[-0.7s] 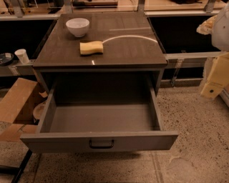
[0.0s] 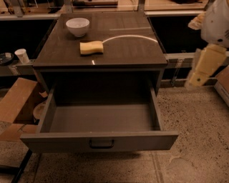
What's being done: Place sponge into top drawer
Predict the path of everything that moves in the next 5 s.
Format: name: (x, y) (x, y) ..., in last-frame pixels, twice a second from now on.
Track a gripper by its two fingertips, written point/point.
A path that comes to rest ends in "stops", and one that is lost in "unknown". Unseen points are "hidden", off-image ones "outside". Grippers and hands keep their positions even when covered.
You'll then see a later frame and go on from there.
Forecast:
robot gripper: (189, 89)/(187, 82) (175, 78)/(174, 70) (160, 68)/(160, 58) (143, 59)/(144, 48) (125, 56)/(126, 45) (107, 54)/(109, 43) (97, 56)/(98, 44) (91, 58)/(92, 45) (88, 56)/(90, 45) (88, 54)/(89, 46) (91, 53)/(92, 46)

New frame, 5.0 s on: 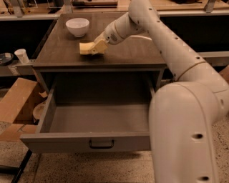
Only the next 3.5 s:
yellow sponge: (92, 49) (100, 51) (102, 57) (102, 67) (104, 83) (106, 100) (106, 107) (108, 107)
robot gripper: (91, 53)/(92, 46) (100, 55)/(100, 48) (102, 62)/(101, 55) (101, 71)/(101, 64) (103, 87)/(103, 81) (104, 103)/(104, 97) (104, 110)/(104, 104) (106, 110)/(106, 104)

